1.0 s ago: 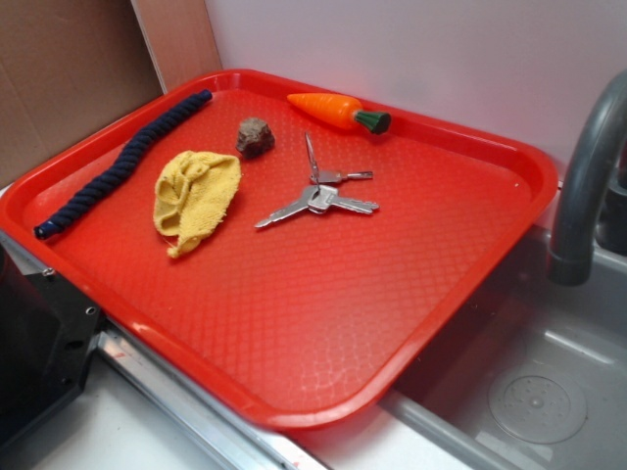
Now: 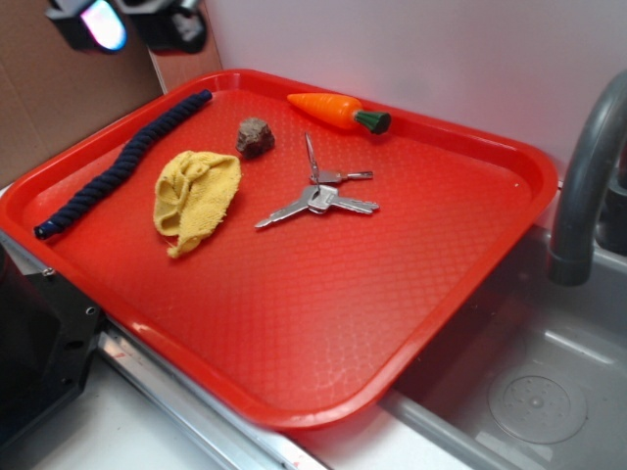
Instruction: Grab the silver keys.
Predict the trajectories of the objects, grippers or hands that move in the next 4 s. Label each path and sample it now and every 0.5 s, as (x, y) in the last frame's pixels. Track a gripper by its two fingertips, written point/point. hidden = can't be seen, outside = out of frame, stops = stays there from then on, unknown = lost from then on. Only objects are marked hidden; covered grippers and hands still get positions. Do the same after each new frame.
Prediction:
silver keys on a ring: (318, 194) (318, 194) (318, 194) (318, 194) (323, 196) (306, 196) (261, 159) (209, 114) (178, 86)
robot's right gripper: (131, 49)/(196, 44) (240, 138)/(308, 113) (260, 161)/(330, 142) (288, 177)/(359, 160) (319, 187)/(364, 177) (301, 169)/(321, 165) (237, 133)/(257, 128) (154, 96)/(172, 98) (173, 10)/(191, 13)

